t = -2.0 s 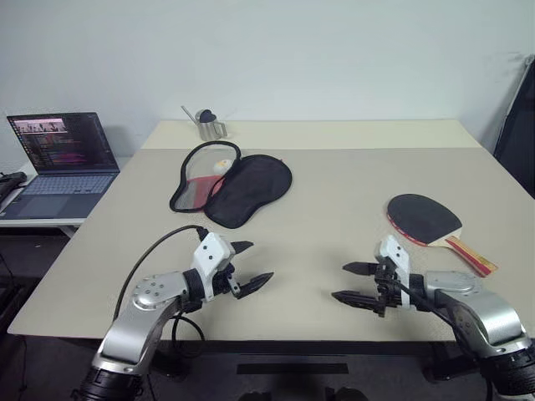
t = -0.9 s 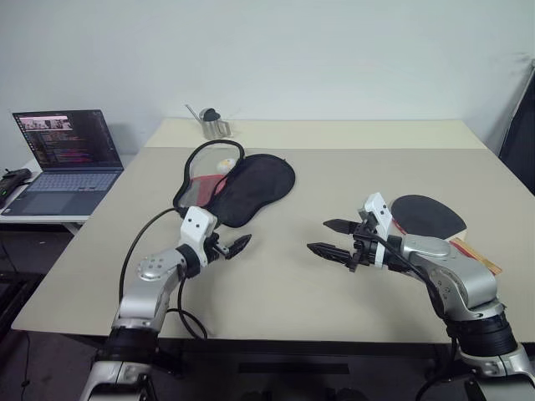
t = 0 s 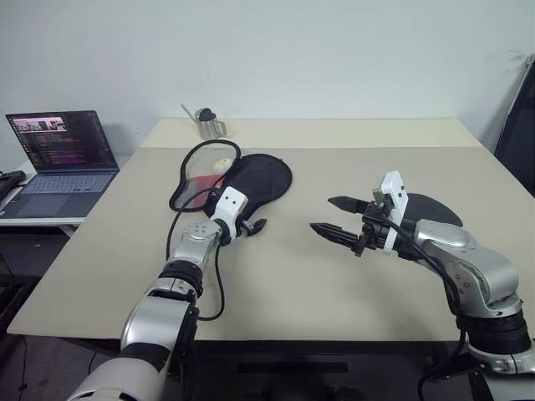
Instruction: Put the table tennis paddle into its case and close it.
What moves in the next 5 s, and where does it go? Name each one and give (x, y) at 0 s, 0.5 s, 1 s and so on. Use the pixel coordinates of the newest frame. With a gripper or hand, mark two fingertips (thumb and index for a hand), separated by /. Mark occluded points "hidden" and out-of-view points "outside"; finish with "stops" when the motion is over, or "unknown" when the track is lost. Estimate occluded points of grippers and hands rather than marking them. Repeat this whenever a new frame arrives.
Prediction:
black and red paddle case: (230, 183) (232, 185) (247, 185) (265, 193) (274, 193) (276, 193) (270, 194) (265, 195) (260, 195) (254, 195) (261, 204)
table tennis paddle: (435, 228) (430, 228) (440, 231) (438, 230) (450, 235) (444, 231) (435, 228) (429, 226) (423, 223) (416, 220) (422, 222)
white plush duck keychain: (223, 166) (223, 170) (237, 170) (236, 170) (244, 168) (242, 167) (236, 168) (231, 168) (225, 168) (218, 169) (229, 171)
left gripper: (238, 206)/(267, 220) (237, 212)/(246, 216) (255, 211)/(262, 214) (281, 212)/(288, 214) (291, 212)/(298, 214) (294, 206)/(327, 218) (255, 187)/(273, 194) (228, 178)/(242, 185) (226, 177)/(240, 185) (224, 176)/(238, 185) (239, 219)/(248, 233)
right gripper: (327, 200)/(309, 225) (335, 195)/(316, 219) (349, 189)/(329, 213) (364, 191)/(344, 214) (371, 193)/(350, 216) (374, 194)/(352, 216) (345, 193)/(323, 211) (319, 197)/(301, 213) (298, 202)/(287, 220) (278, 207)/(273, 226) (308, 214)/(301, 230)

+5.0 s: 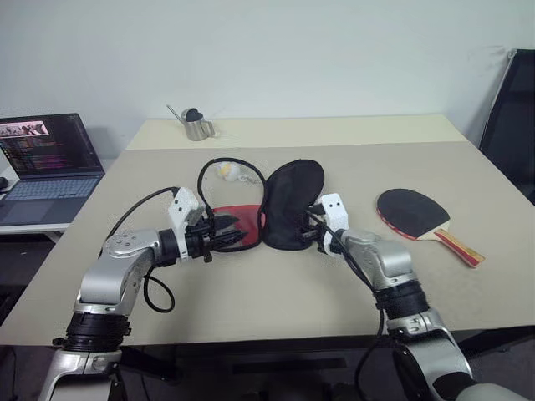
black and red paddle case: (261, 204) (283, 220) (309, 220) (312, 221) (312, 221) (318, 222) (317, 223) (316, 223) (314, 222) stops
table tennis paddle: (422, 222) (422, 222) (424, 222) (424, 222) (424, 222) (432, 226) (429, 226) (427, 225) (424, 218) (407, 198) (344, 200)
white plush duck keychain: (229, 171) (244, 179) (271, 182) (272, 183) (273, 183) (279, 182) (277, 184) (277, 184) (275, 184) stops
left gripper: (239, 219)/(248, 233) (262, 216)/(271, 230) (278, 216)/(286, 231) (283, 218)/(290, 233) (282, 219)/(289, 234) (294, 214)/(301, 230) (309, 211)/(316, 229) (307, 211)/(314, 229) (296, 213)/(303, 230) (280, 218)/(286, 235) (274, 216)/(281, 233)
right gripper: (308, 214)/(301, 230) (337, 239)/(331, 246) (362, 243)/(356, 249) (362, 236)/(354, 245) (381, 212)/(360, 229) (444, 223)/(418, 234) (460, 237)/(433, 245) (455, 238)/(432, 245) (446, 235)/(432, 239) (428, 217)/(413, 222) (357, 218)/(345, 223)

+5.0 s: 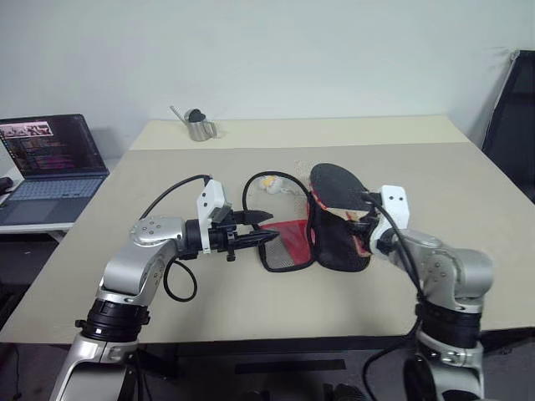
table tennis paddle: (344, 200) (346, 213) (343, 213) stops
right gripper: (357, 218)/(345, 223) (354, 231)/(343, 236) (351, 231)/(339, 236) (346, 232)/(331, 237) (346, 227)/(321, 232) (346, 220)/(315, 226) (344, 222)/(315, 229) (337, 228)/(313, 236) (342, 235)/(328, 241) (344, 235)/(332, 241) (346, 235)/(333, 241)

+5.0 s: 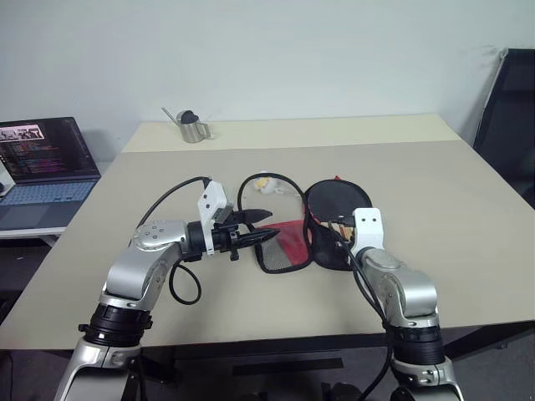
black and red paddle case: (306, 223) (307, 223) (308, 223) (311, 223) (324, 221) (349, 216) (346, 219) (343, 222) stops
white plush duck keychain: (266, 184) (267, 184) (269, 184) (272, 183) (274, 182) (277, 181) (276, 182) stops
left gripper: (273, 214)/(280, 231) (256, 212)/(265, 226) (235, 211)/(247, 221) (244, 217)/(254, 227) (280, 212)/(290, 223) (347, 191)/(356, 206) (312, 198)/(322, 211) (277, 204)/(287, 217) (269, 204)/(279, 216) (272, 205)/(282, 218) (271, 207)/(281, 219)
right gripper: (346, 235)/(333, 241) (350, 223)/(329, 235) (354, 209)/(331, 230) (386, 213)/(366, 236) (415, 210)/(396, 235) (446, 201)/(422, 225) (420, 213)/(397, 230) (395, 225)/(371, 236) (406, 212)/(383, 225) (389, 224)/(363, 232) (370, 228)/(349, 235)

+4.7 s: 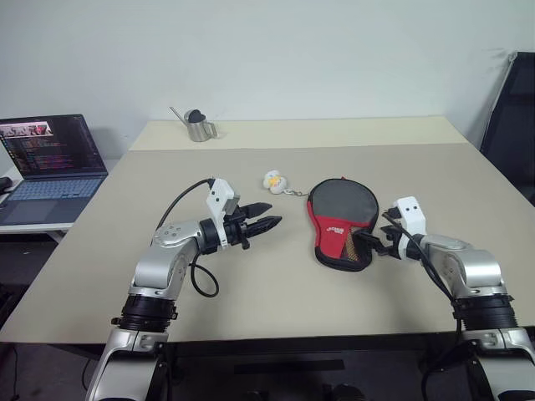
black and red paddle case: (343, 222) (338, 221) (333, 221) (318, 231) (296, 256) (301, 271) stops
table tennis paddle: (344, 218) (339, 218) (334, 217) (319, 227) (298, 250) (303, 264) stops
white plush duck keychain: (275, 182) (271, 183) (267, 184) (266, 185) (271, 193) (269, 202) stops
left gripper: (273, 206)/(283, 218) (270, 208)/(280, 220) (268, 210)/(278, 222) (259, 245)/(266, 260) (267, 268)/(273, 287) (267, 270)/(273, 289) (267, 270)/(273, 289) (270, 270)/(275, 289) (256, 232)/(264, 245) (248, 199)/(260, 206) (255, 195)/(270, 203)
right gripper: (380, 227)/(352, 234) (364, 229)/(346, 235) (349, 231)/(341, 236) (333, 243)/(327, 247) (314, 267)/(308, 271) (322, 282)/(315, 287) (322, 286)/(315, 291) (337, 283)/(316, 294) (319, 258)/(297, 274) (303, 242)/(281, 261) (302, 246)/(278, 264)

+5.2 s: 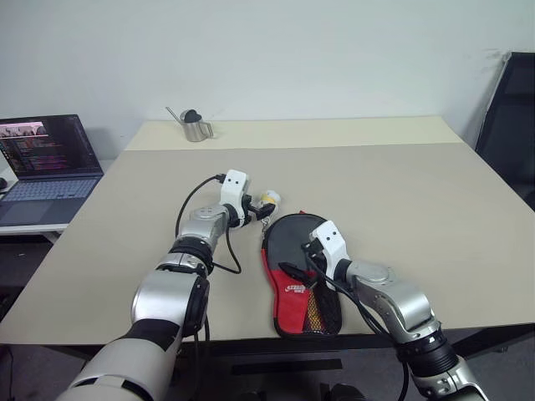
white plush duck keychain: (269, 202) (270, 202) (273, 202) (278, 202) (286, 202) (297, 198) (311, 195) (334, 200) (327, 213) (321, 208) (322, 210)
left gripper: (257, 196)/(275, 206) (262, 200)/(283, 208) (267, 202)/(277, 208) (273, 201)/(280, 209) (282, 199)/(288, 208) (293, 196)/(298, 206) (308, 193)/(311, 204) (333, 195)/(332, 206) (327, 203)/(325, 216) (318, 199)/(316, 214) (284, 197)/(294, 222)
right gripper: (301, 246)/(278, 264) (298, 246)/(274, 265) (298, 246)/(274, 264) (299, 248)/(276, 265) (301, 252)/(279, 269) (300, 264)/(279, 280) (301, 275)/(280, 290) (303, 278)/(282, 293) (301, 279)/(278, 294) (299, 276)/(276, 293) (307, 271)/(284, 290)
human hand: outside outside outside outside outside outside (42, 139)/(56, 140) (66, 170)/(91, 168) (38, 191)/(69, 187) outside outside

